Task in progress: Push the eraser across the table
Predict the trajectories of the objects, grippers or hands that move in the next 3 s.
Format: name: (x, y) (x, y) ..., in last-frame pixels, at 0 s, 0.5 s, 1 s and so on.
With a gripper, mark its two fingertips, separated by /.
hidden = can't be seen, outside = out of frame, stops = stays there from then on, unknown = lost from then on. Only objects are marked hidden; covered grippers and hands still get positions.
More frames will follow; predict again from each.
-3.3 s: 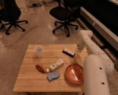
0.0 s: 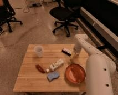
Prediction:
black and white eraser: (68, 53) (68, 52) (66, 51) (65, 51) (63, 51) (62, 51) (61, 51)
robot's right gripper: (71, 57)/(76, 54) (72, 55)/(73, 54) (72, 53)/(72, 53) (70, 52)/(71, 52) (68, 52)/(68, 52) (68, 53)/(68, 52) (66, 53)/(66, 53)

